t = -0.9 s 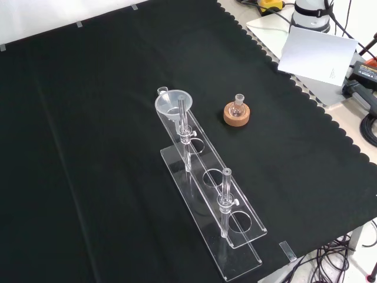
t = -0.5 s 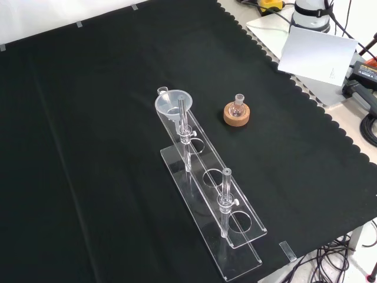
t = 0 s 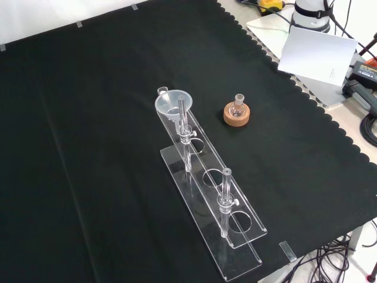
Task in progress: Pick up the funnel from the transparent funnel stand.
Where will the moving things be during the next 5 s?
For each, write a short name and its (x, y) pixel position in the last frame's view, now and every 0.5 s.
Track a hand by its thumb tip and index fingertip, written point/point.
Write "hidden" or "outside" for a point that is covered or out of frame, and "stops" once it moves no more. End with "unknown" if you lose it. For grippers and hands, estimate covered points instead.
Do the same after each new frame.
white five-fingered robot hand: outside outside outside (214, 2)/(148, 1) (218, 18)/(151, 19) (218, 45)/(149, 48) (213, 64)/(143, 66) (208, 80)/(138, 81) (209, 93)/(144, 97) (209, 97)/(146, 102) (210, 100)/(149, 107)

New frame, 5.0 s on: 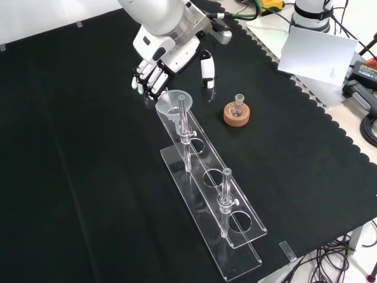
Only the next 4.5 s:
translucent plastic funnel: (174, 107) (174, 106) (174, 105) (177, 106) (178, 106) (178, 106) (178, 106) (176, 97) (173, 75) (169, 52)
white five-fingered robot hand: (210, 100)/(149, 107) (213, 103)/(153, 110) (215, 106)/(156, 113) (209, 105)/(148, 110) (207, 111)/(148, 117) (204, 110)/(146, 116) (204, 110)/(148, 116) (202, 103)/(149, 108) (199, 83)/(146, 86) (195, 63)/(143, 64)

